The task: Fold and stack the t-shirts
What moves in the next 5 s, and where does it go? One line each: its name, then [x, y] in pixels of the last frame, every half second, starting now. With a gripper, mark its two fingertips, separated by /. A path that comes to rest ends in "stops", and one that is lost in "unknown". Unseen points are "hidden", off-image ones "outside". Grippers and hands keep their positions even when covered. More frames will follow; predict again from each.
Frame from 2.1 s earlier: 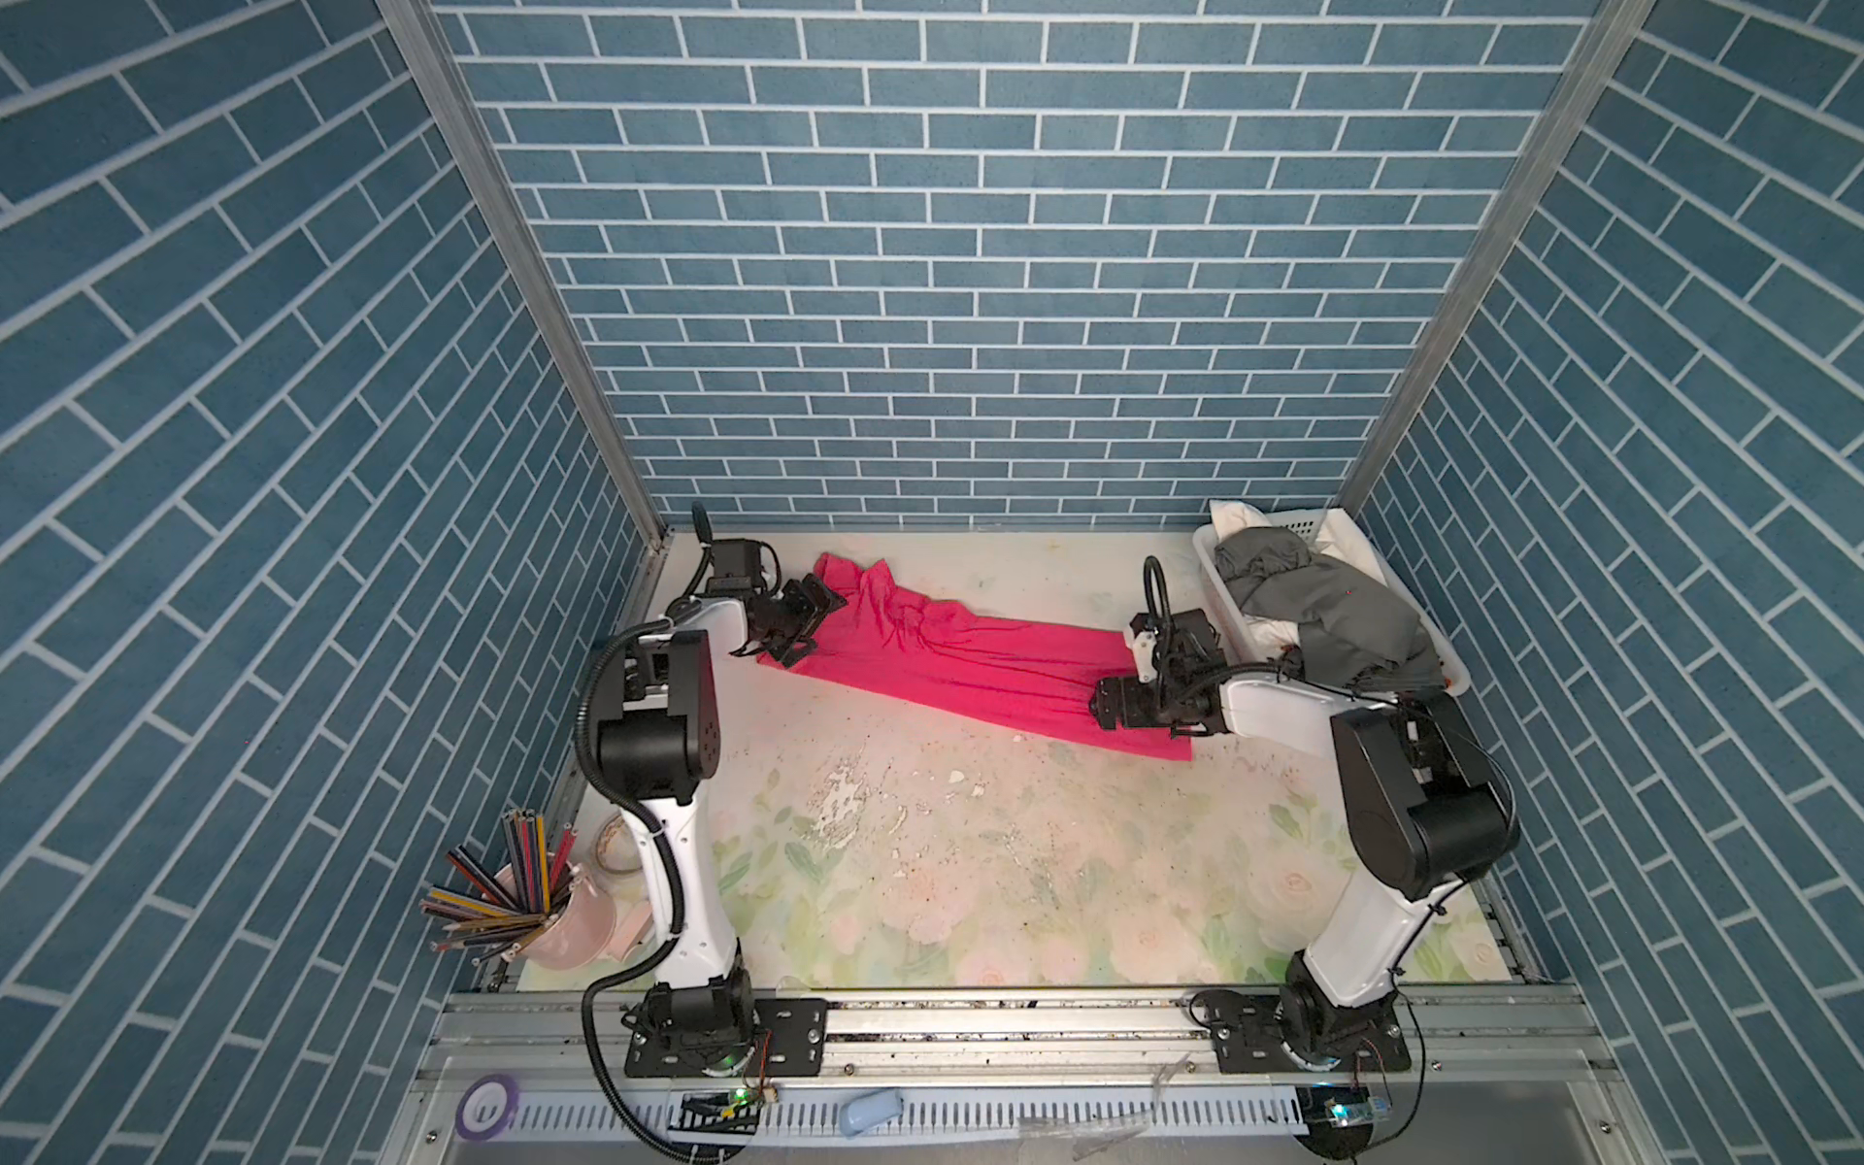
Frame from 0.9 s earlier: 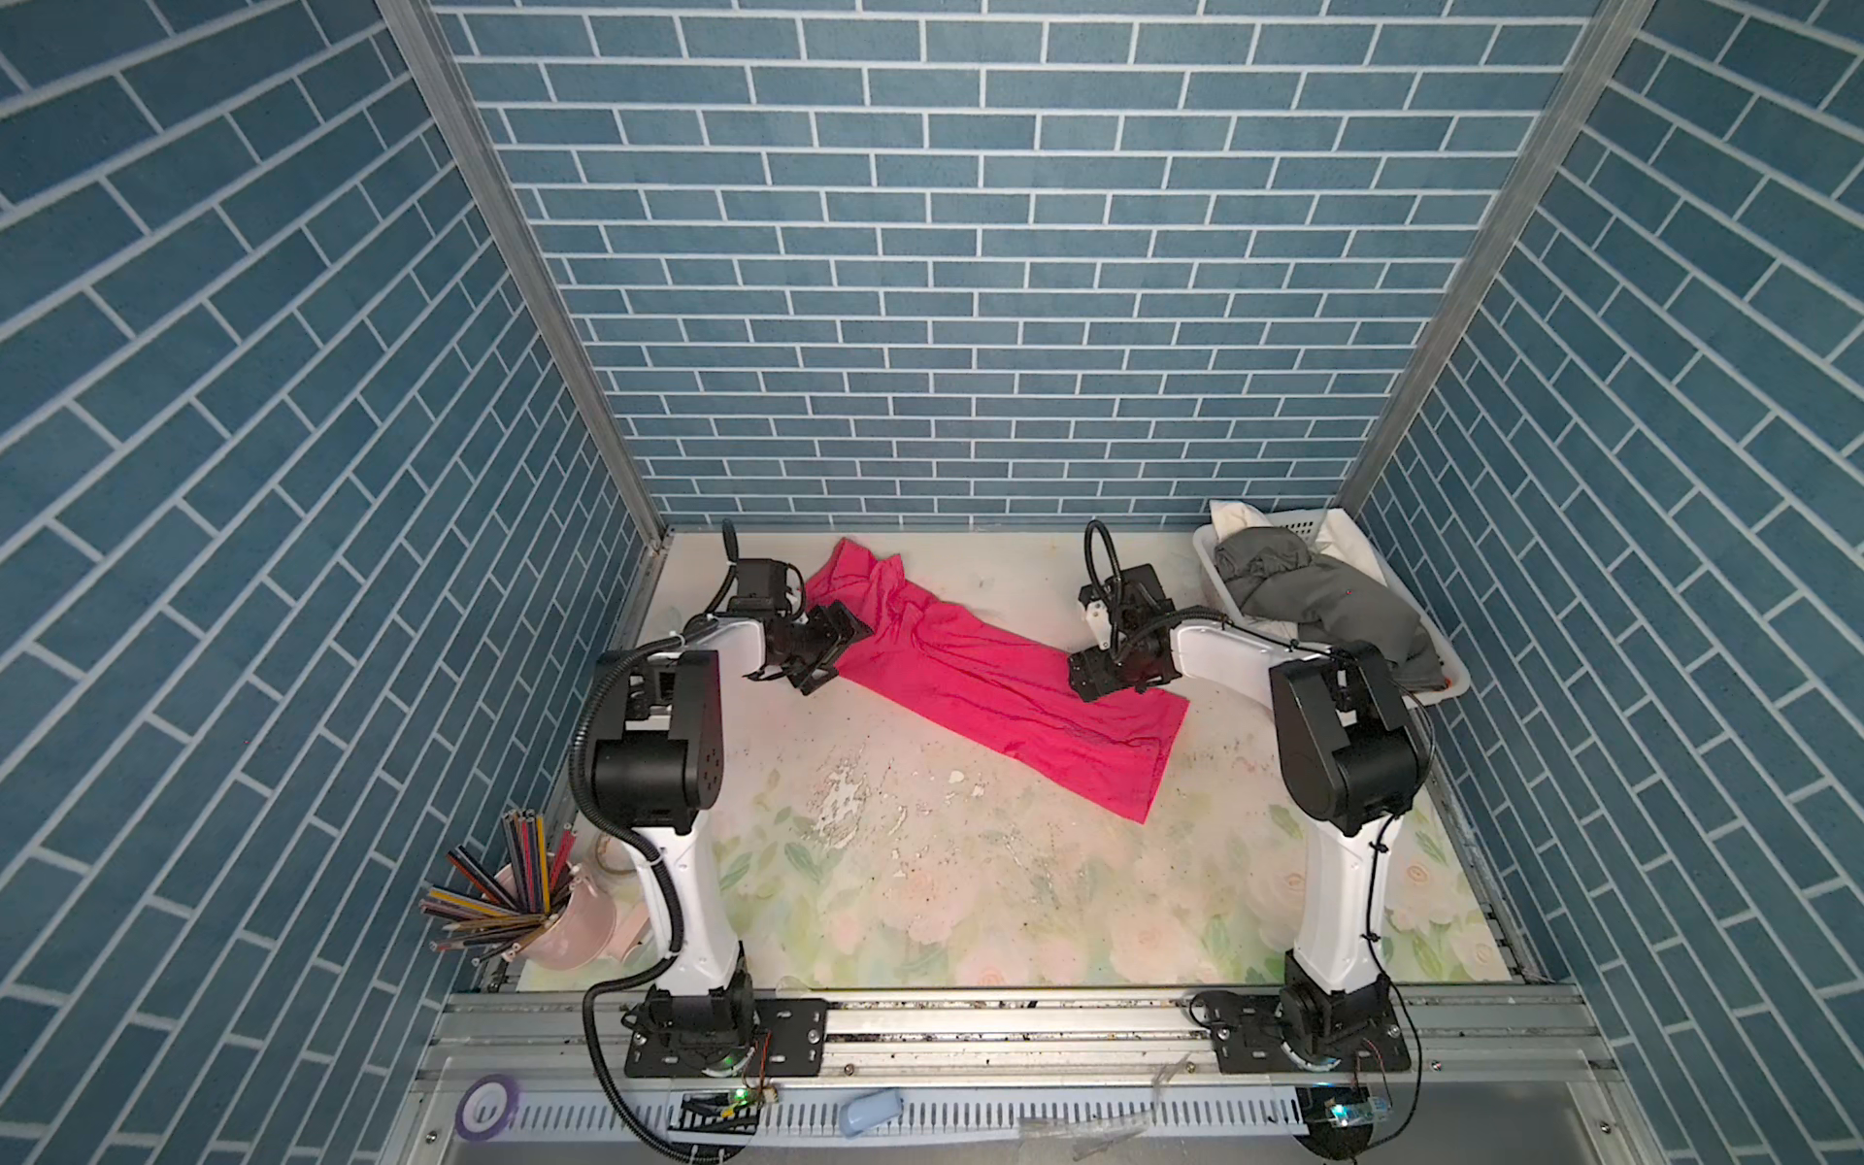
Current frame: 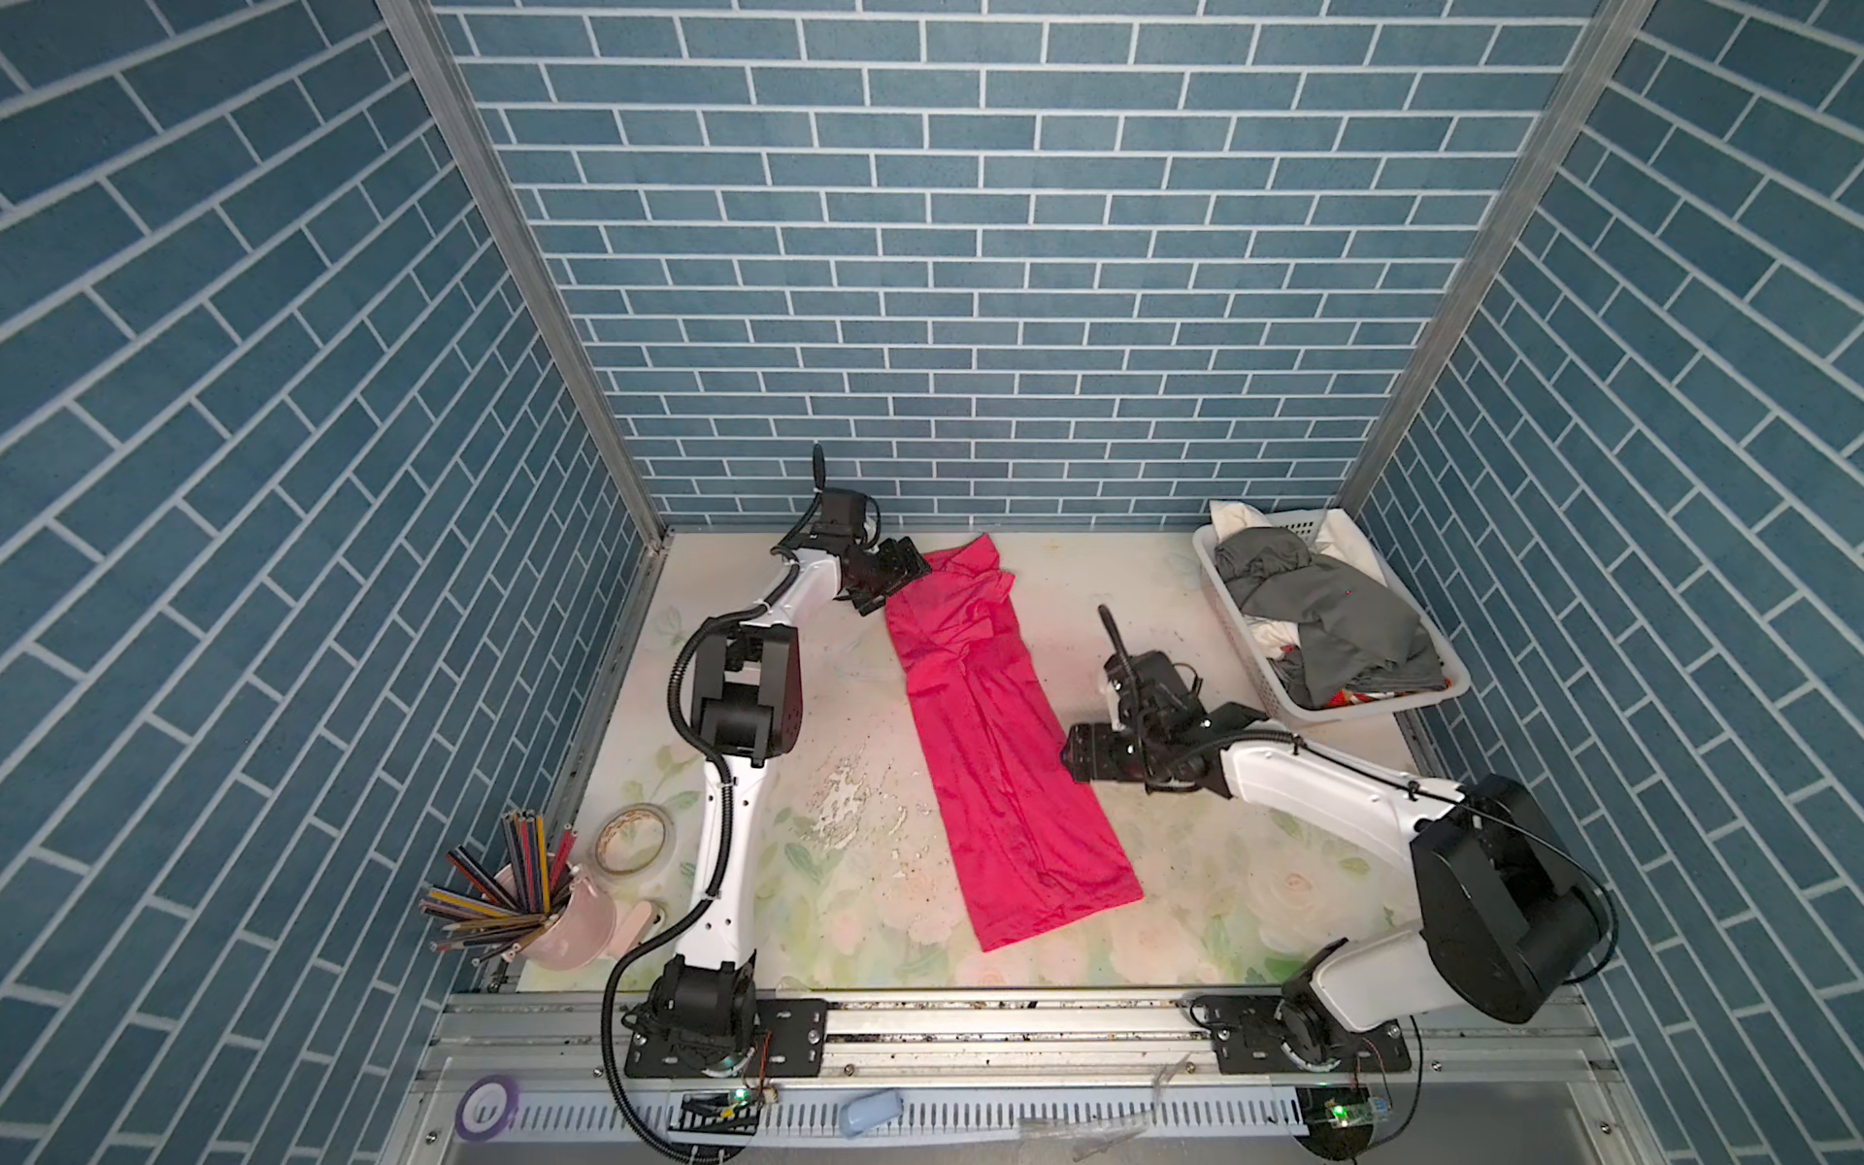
pink t-shirt: [1002, 751] [1002, 750] [1002, 749] [1002, 749] [1002, 749] [1002, 749] [1011, 742] [1029, 728] stops
robot's left gripper: [890, 594]/[927, 567] [851, 595]/[891, 565] [872, 648]/[908, 617] [872, 652]/[908, 621] [871, 619]/[909, 589] [866, 626]/[905, 598] [880, 611]/[917, 584] [911, 614]/[951, 590] [912, 738]/[958, 716] [928, 847]/[974, 838] [937, 874]/[966, 866]
robot's right gripper: [1064, 757]/[1116, 759] [1026, 595]/[1068, 600] [982, 570]/[1008, 574] [953, 580]/[972, 584] [1002, 539]/[1037, 544] [987, 593]/[1015, 596] [1009, 589]/[1010, 589] [1090, 584]/[1099, 588] [1089, 638]/[1140, 648] [1100, 859]/[1148, 865] [1076, 866]/[1106, 874]

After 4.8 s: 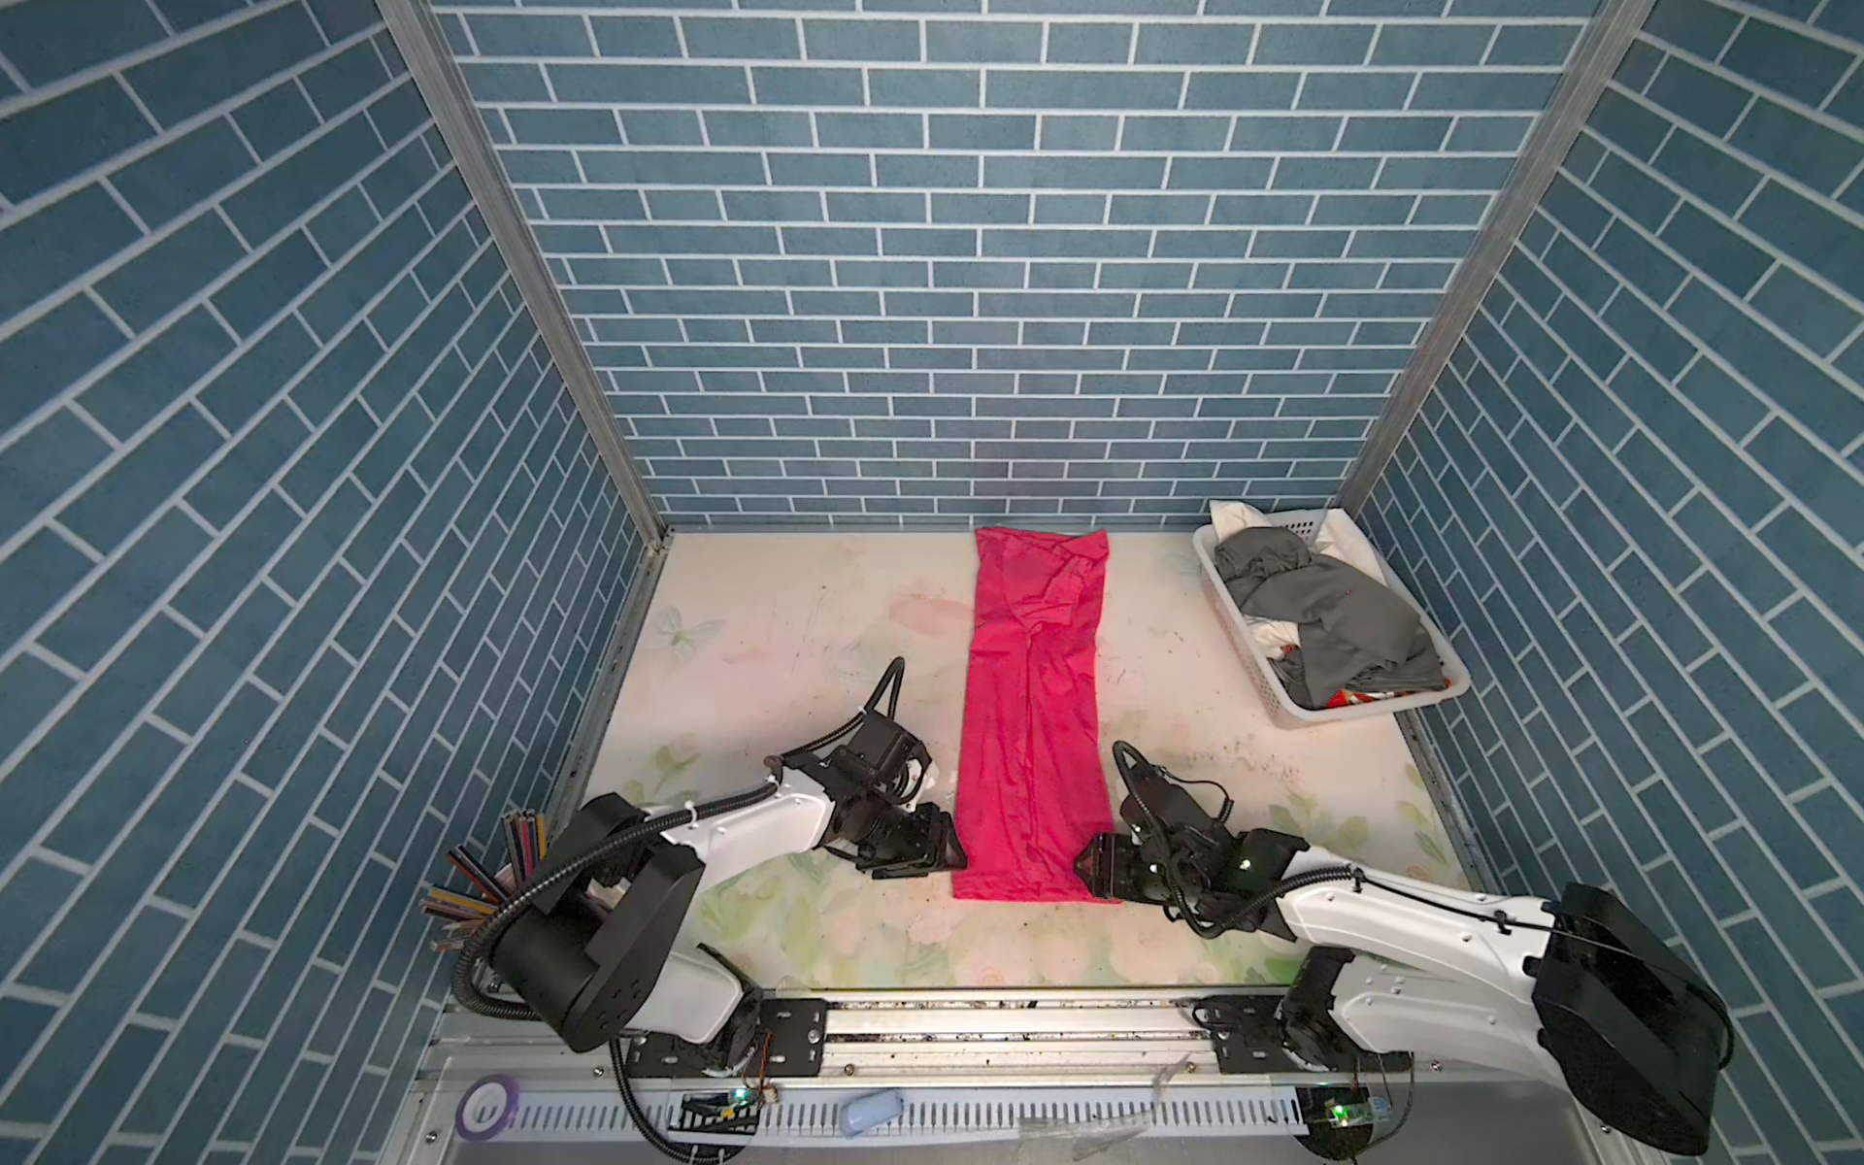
pink t-shirt: [1037, 722] [1037, 722] [1037, 722] [1043, 667] [1040, 651] stops
robot's left gripper: [929, 872]/[965, 866] [951, 876]/[966, 872] [970, 868]/[972, 868] [995, 750]/[996, 749] [973, 682]/[974, 682] [982, 638]/[983, 637] [984, 636]/[985, 635] [948, 629]/[990, 605] [952, 663]/[984, 631] [948, 679]/[981, 648] [942, 727]/[977, 693]
robot's right gripper: [1076, 869]/[1117, 875] [1093, 875]/[1111, 881] [1107, 877]/[1108, 878] [1129, 801]/[1130, 801] [1095, 675]/[1097, 675] [1092, 650]/[1094, 650] [1091, 650]/[1093, 650] [1072, 644]/[1113, 663] [1016, 648]/[1051, 672] [1030, 575]/[1061, 603] [1064, 715]/[1113, 736]

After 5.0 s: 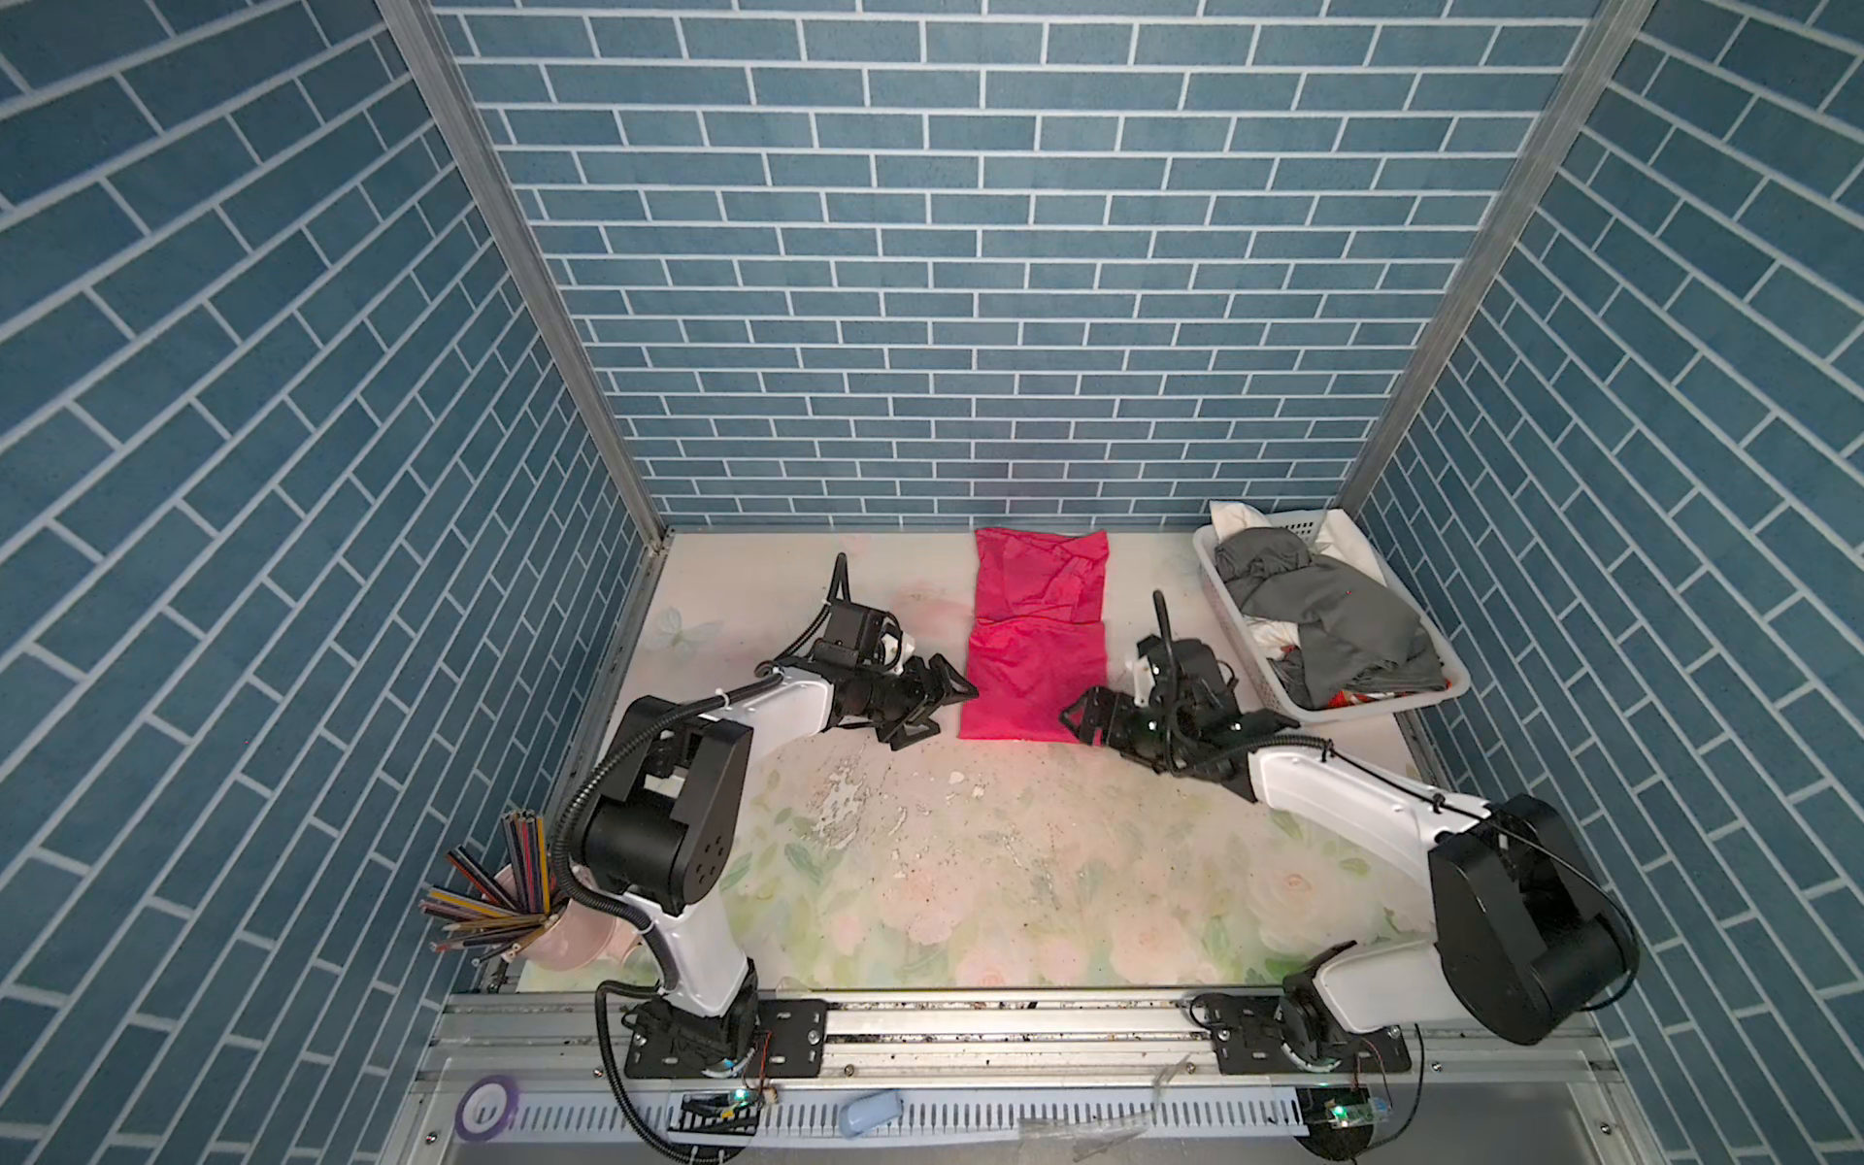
robot's left gripper: [942, 727]/[977, 693] [955, 756]/[982, 718] [971, 751]/[977, 741] [977, 715]/[978, 714] [1004, 681]/[1004, 680] [1001, 688]/[1001, 687] [979, 708]/[980, 707] [952, 754]/[952, 753] [965, 610]/[965, 609] [959, 580]/[959, 580] [958, 571]/[958, 570]
robot's right gripper: [1064, 715]/[1113, 736] [1070, 732]/[1105, 754] [1083, 729]/[1096, 740] [1084, 726]/[1115, 758] [1064, 720]/[1085, 765] [1085, 703]/[1084, 749] [1092, 740]/[1092, 741] [1103, 728]/[1104, 730] [1102, 617]/[1104, 618] [1077, 577]/[1079, 578] [1069, 570]/[1070, 571]

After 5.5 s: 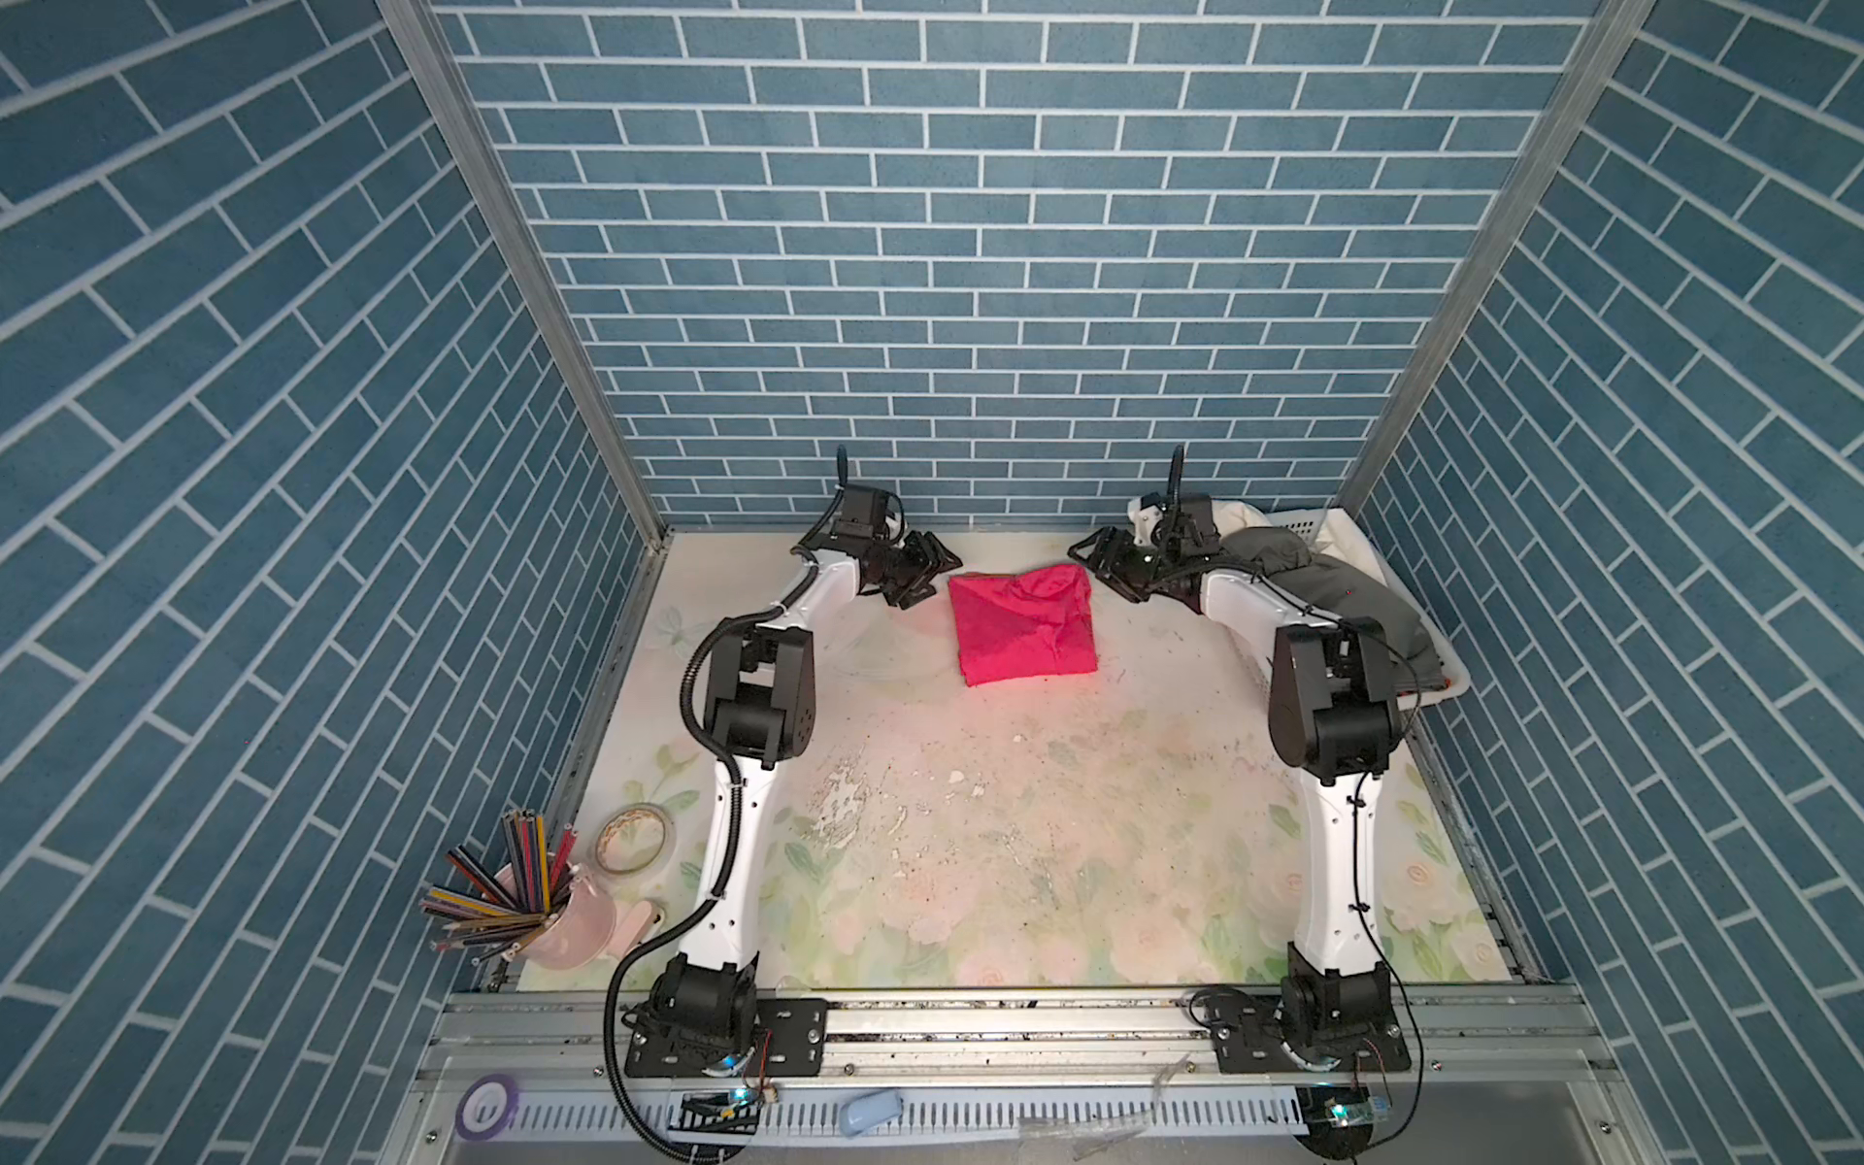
pink t-shirt: [1025, 623] [1025, 623] [1025, 623] [1025, 623] [1025, 623] [1025, 623] [1020, 623] [1016, 623] [1007, 624] [912, 632] [844, 628]
robot's left gripper: [935, 586]/[959, 561] [982, 637]/[1004, 597] [982, 657]/[1001, 617] [976, 668]/[996, 630] [967, 646]/[996, 613] [979, 650]/[1002, 613] [929, 619]/[974, 601] [915, 607]/[963, 600] [950, 628]/[978, 626] [851, 632]/[854, 632] [684, 618]/[687, 619]
robot's right gripper: [1067, 551]/[1092, 572] [1046, 618]/[1076, 639] [1077, 655]/[1099, 660] [1110, 654]/[1111, 654] [1097, 615]/[1138, 625] [1035, 543]/[1055, 571] [1055, 537]/[1091, 560] [1100, 563]/[1152, 572] [1142, 626]/[1201, 638] [1163, 633]/[1224, 646] [1144, 664]/[1200, 676]

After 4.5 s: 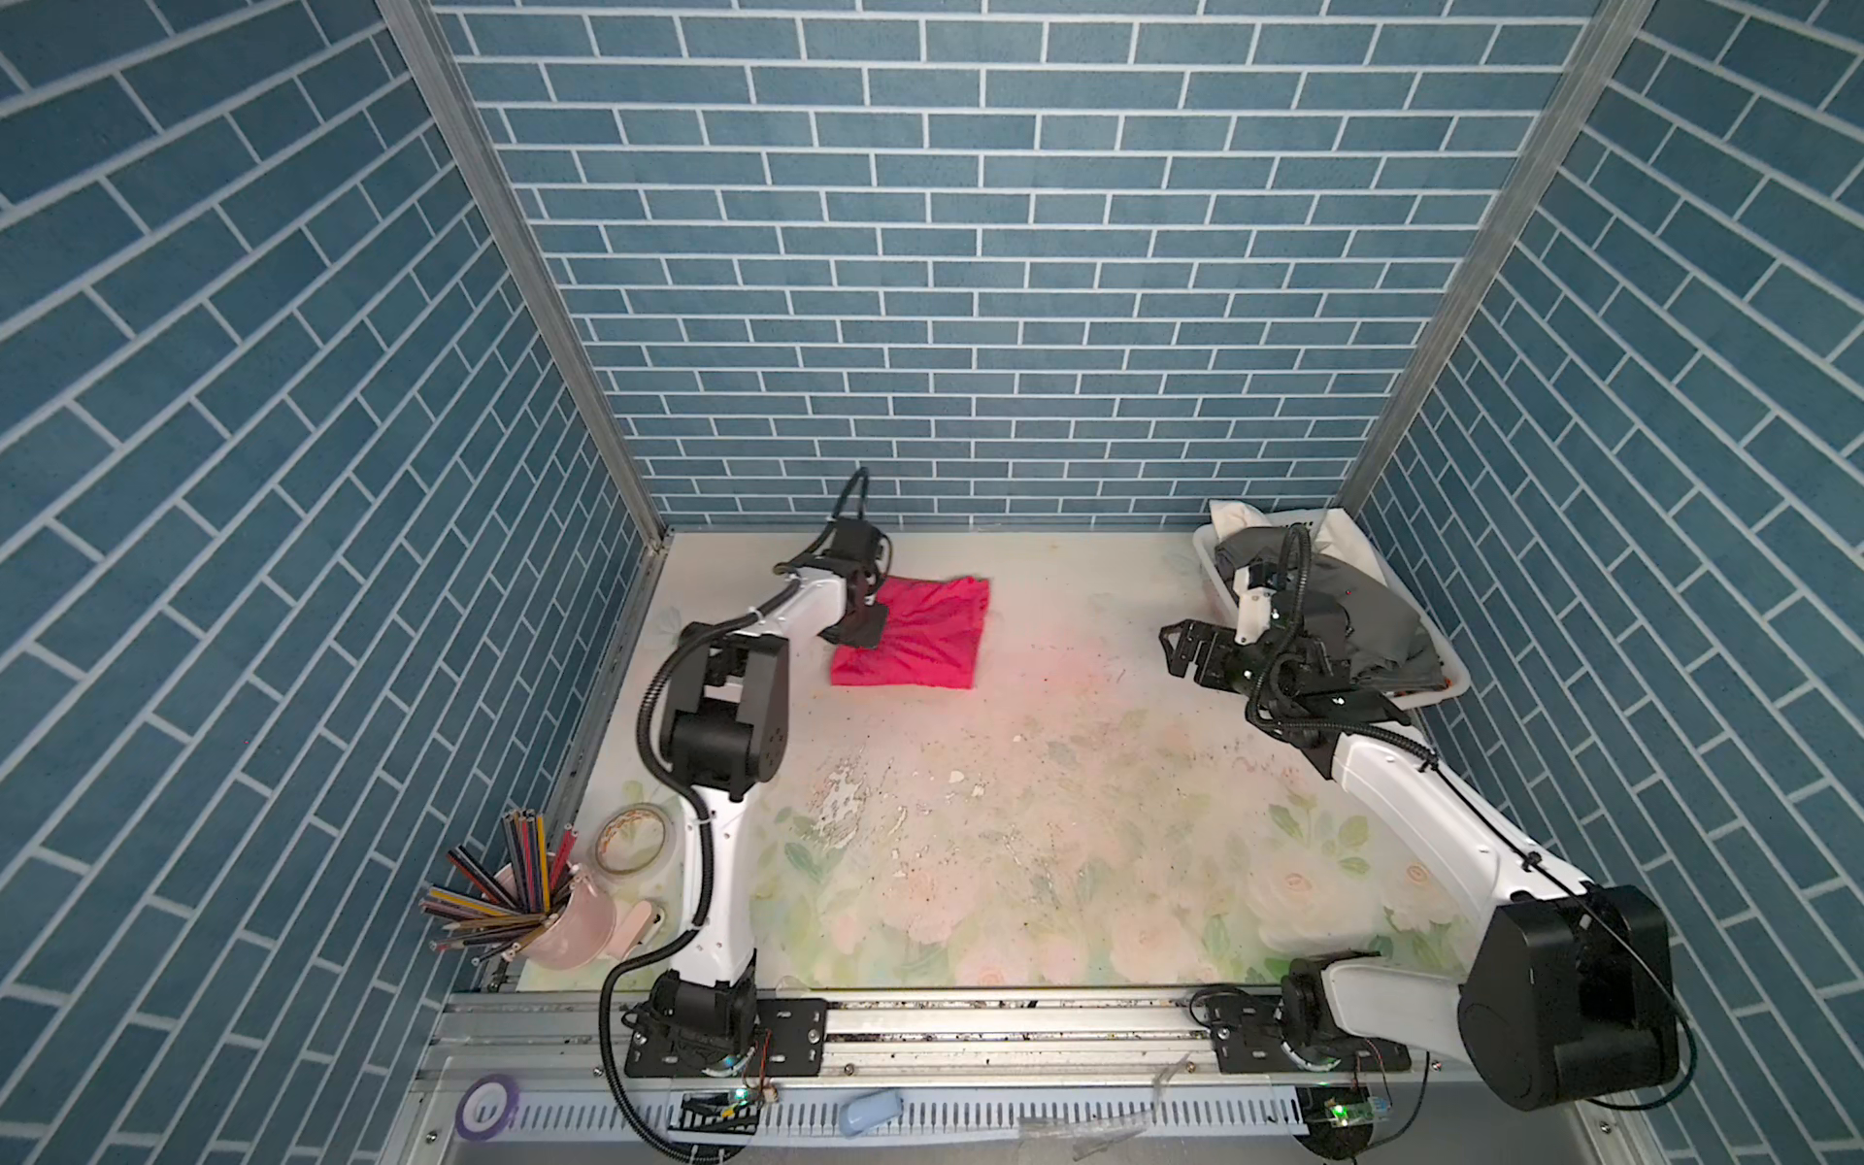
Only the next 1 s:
pink t-shirt: [912, 632] [844, 628] [777, 625]
robot's left gripper: [851, 632]/[854, 632] [684, 618]/[687, 619] [641, 589]/[690, 596]
robot's right gripper: [1163, 633]/[1224, 646] [1144, 664]/[1200, 676] [1173, 672]/[1238, 684]

